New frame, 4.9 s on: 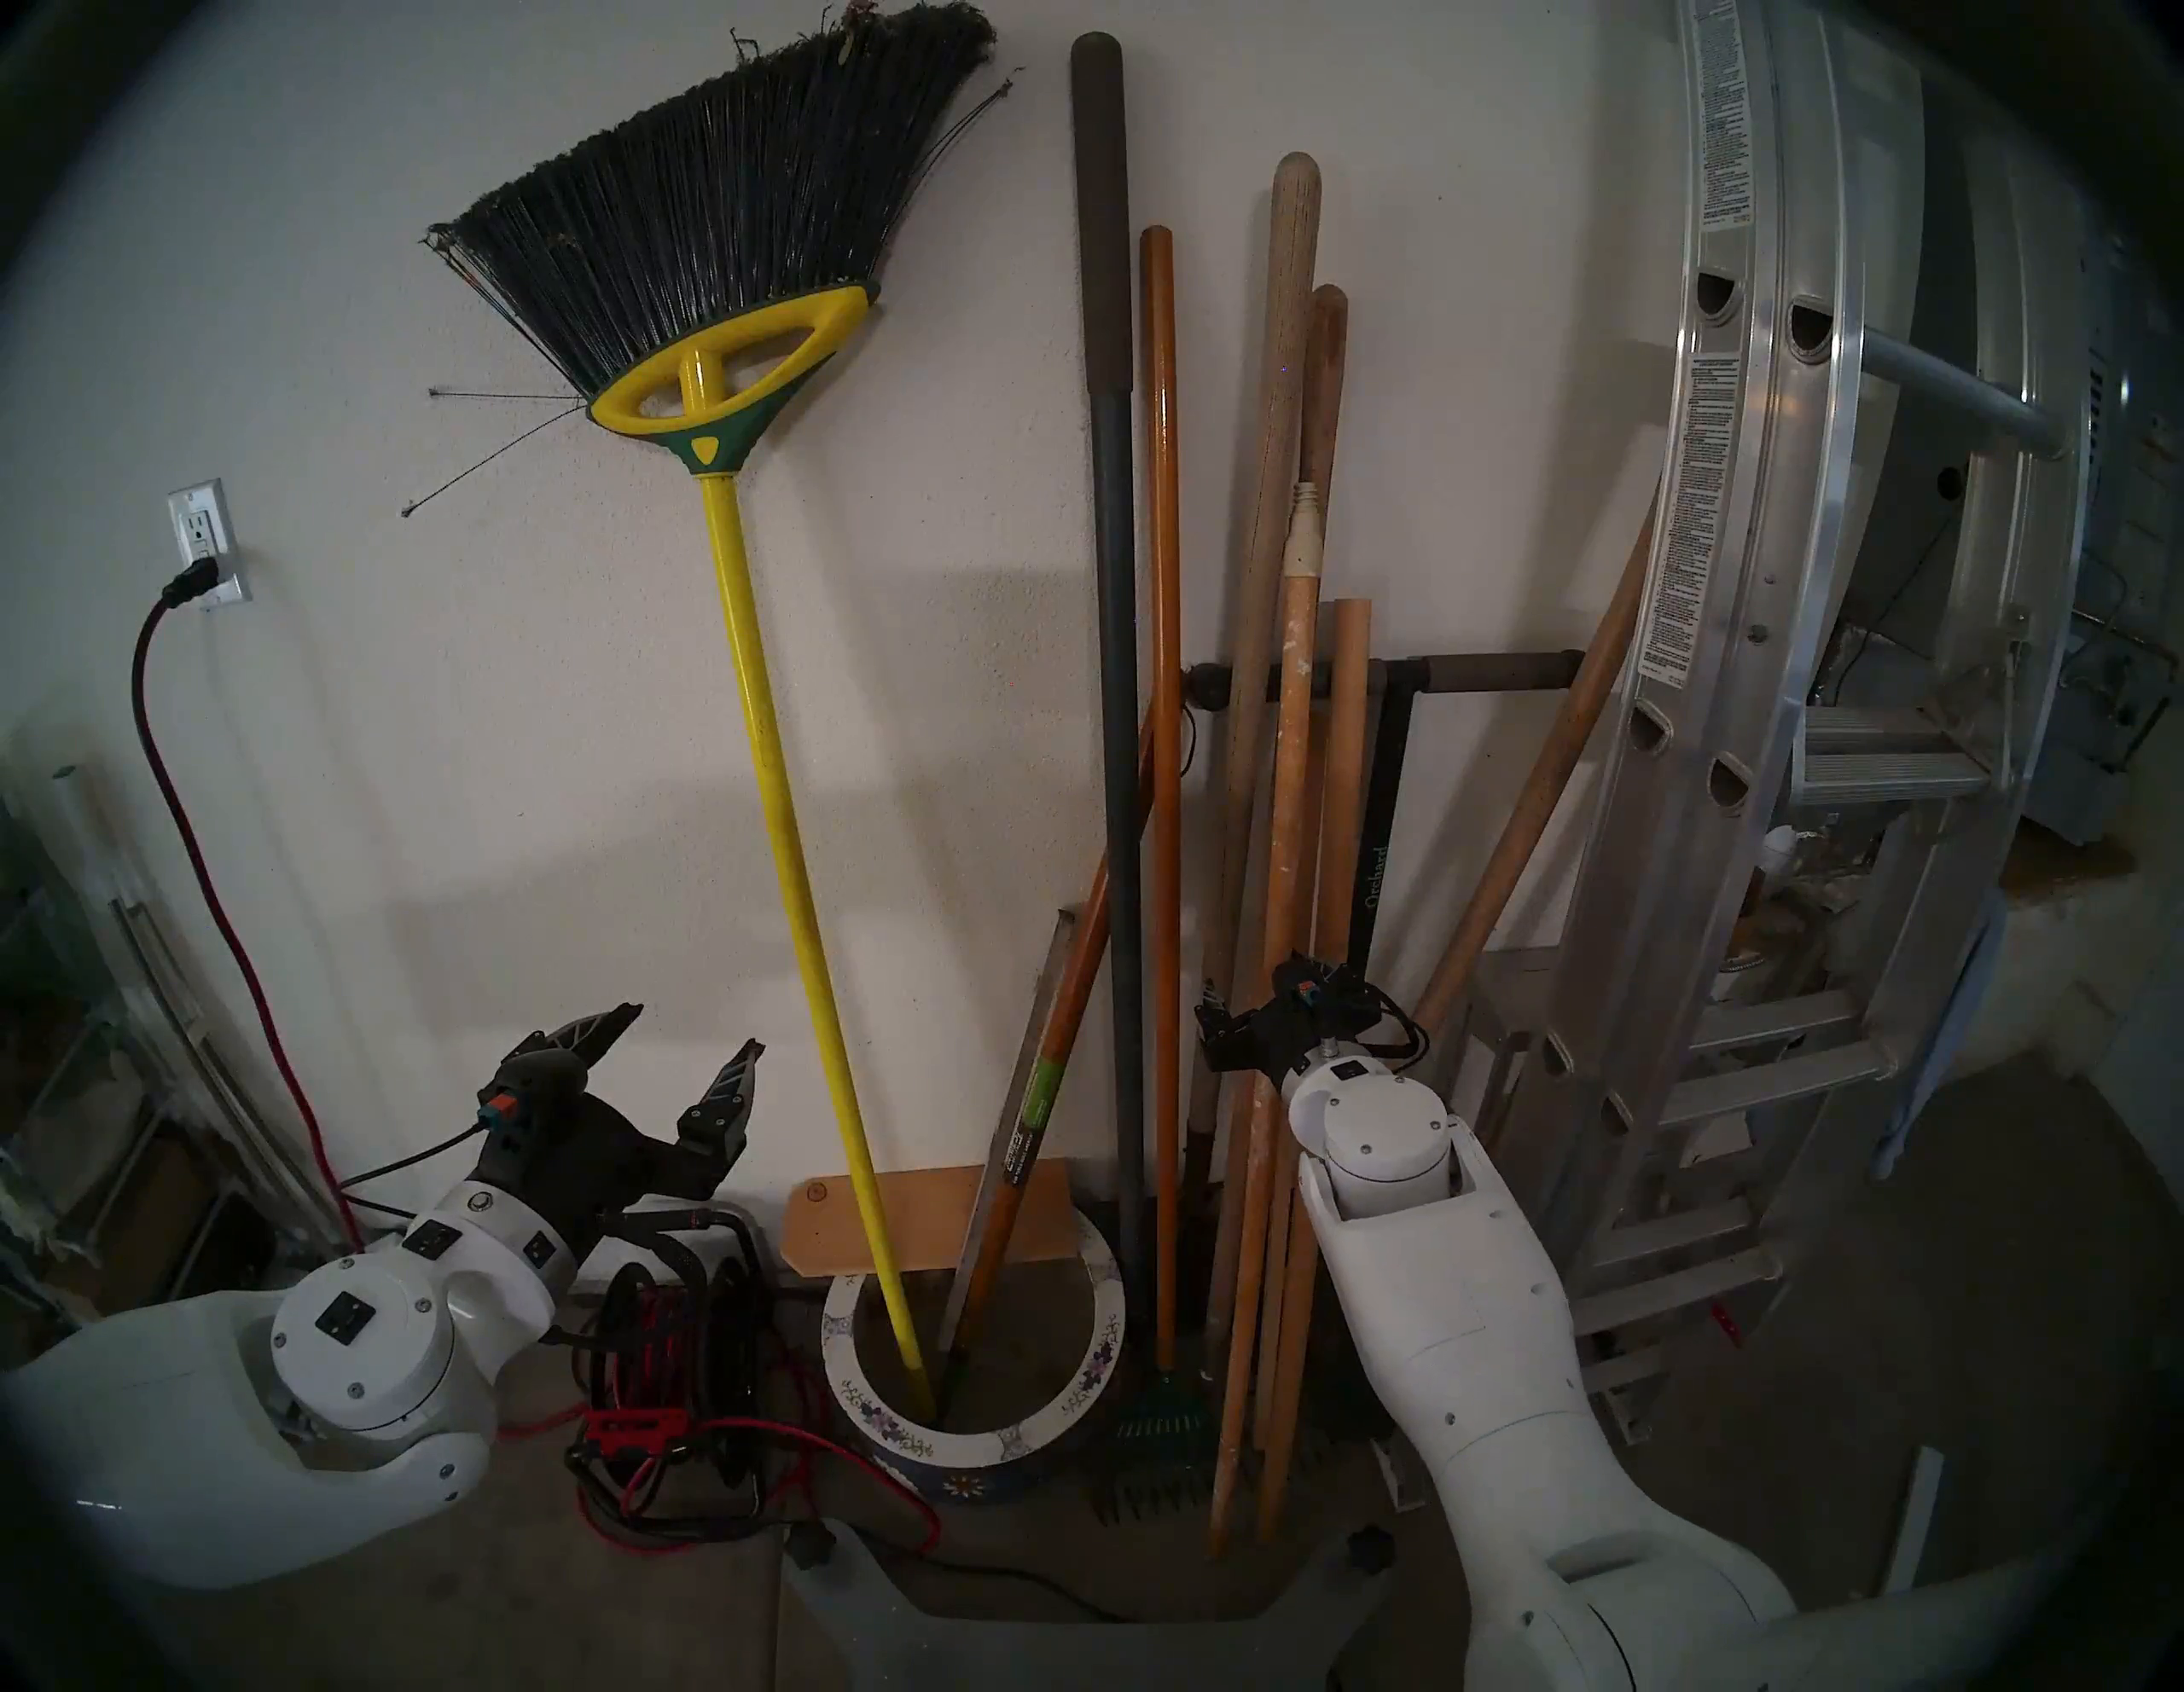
wooden stick with threaded tip: [1273, 1017] [1266, 1013] [1299, 982] [1331, 951] [1344, 886] [1351, 812] [1399, 733] [1419, 685] [1437, 651] [1366, 631] [1220, 639]
robot's right gripper: [1290, 962]/[1209, 986] [1258, 966]/[1244, 970] [1267, 947]/[1253, 950] [1330, 927]/[1315, 930] [1316, 876]/[1300, 879] [1339, 795]/[1322, 799] [1375, 738]/[1355, 741] [1388, 701]/[1365, 705] [1413, 649]/[1388, 653] [1349, 607]/[1318, 613] [1192, 604]/[1156, 616]

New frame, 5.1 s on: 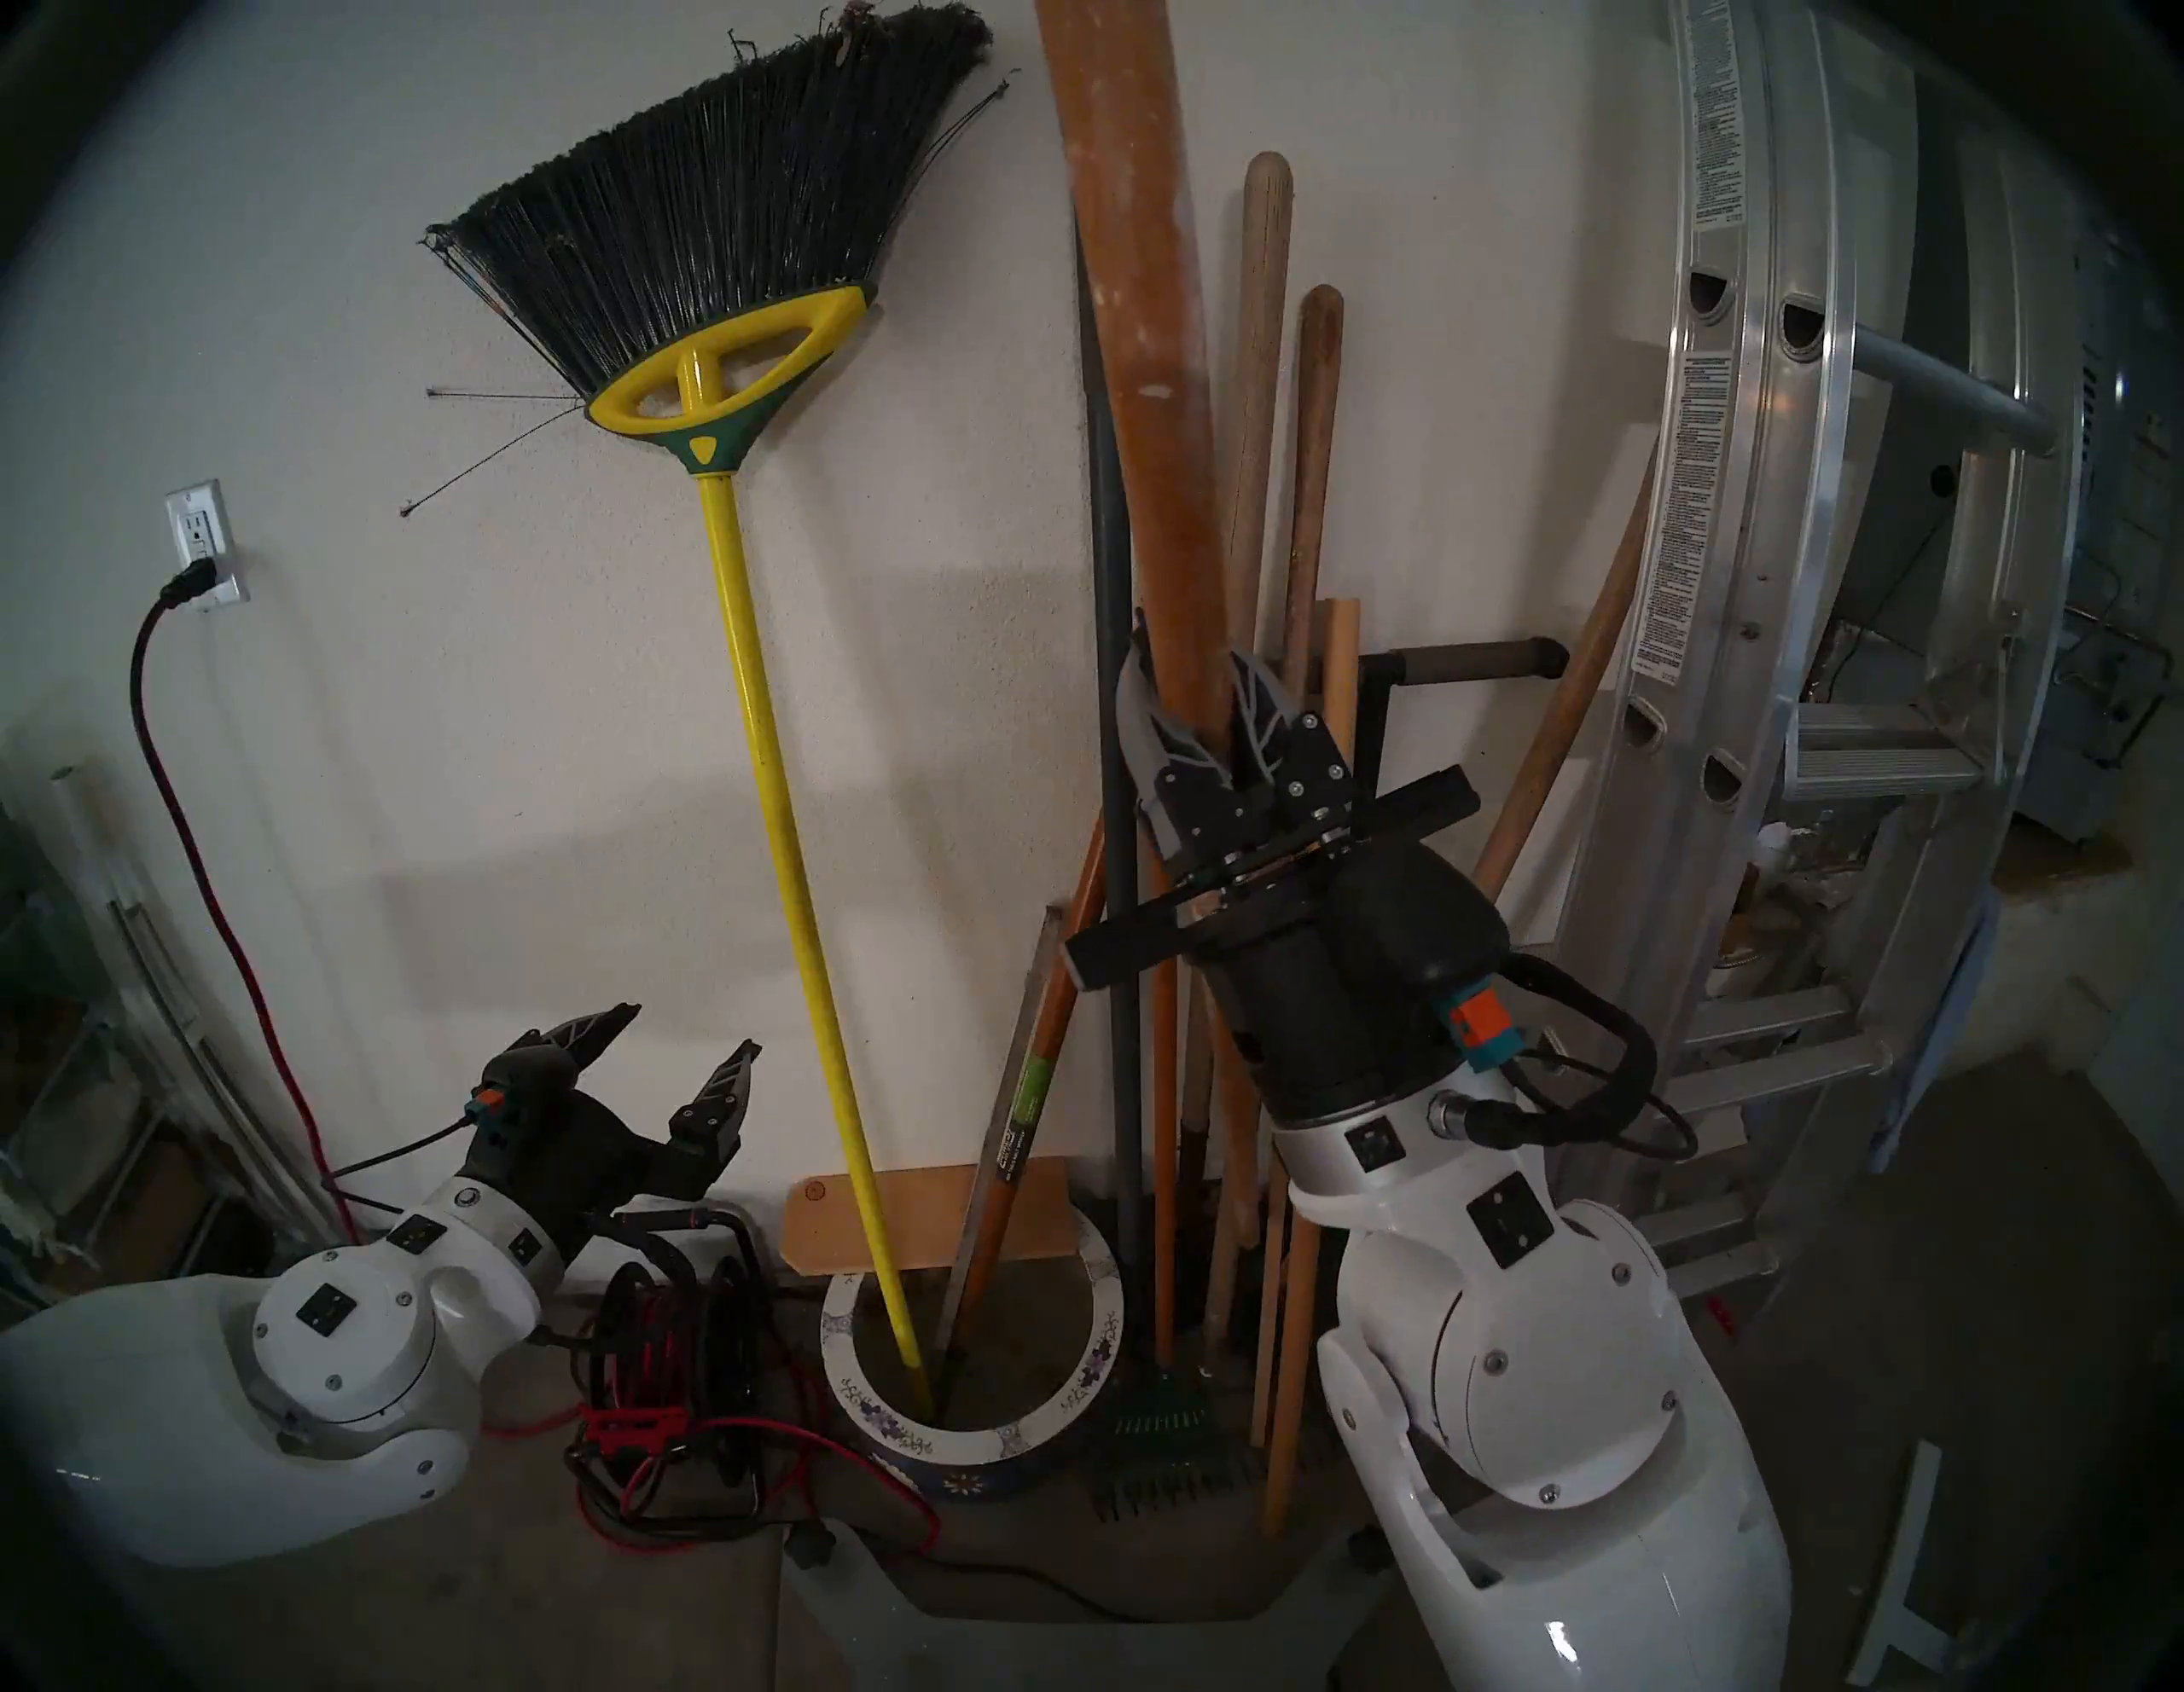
wooden stick with threaded tip: [1187, 641] [1103, 680] [1047, 691] [1025, 647] [1008, 617] [993, 592] [1009, 576] [1024, 633] [1035, 722] [1010, 833] [995, 892]
robot's right gripper: [1173, 606]/[1137, 619] [1061, 659]/[1026, 675] [1025, 676]/[994, 688] [1012, 615]/[982, 625] [1034, 497]/[1002, 504] [993, 526]/[961, 532] [1005, 556]/[976, 561] [1022, 677]/[998, 681] [1031, 835]/[1010, 838] [1004, 929]/[985, 934] [983, 974]/[967, 981]

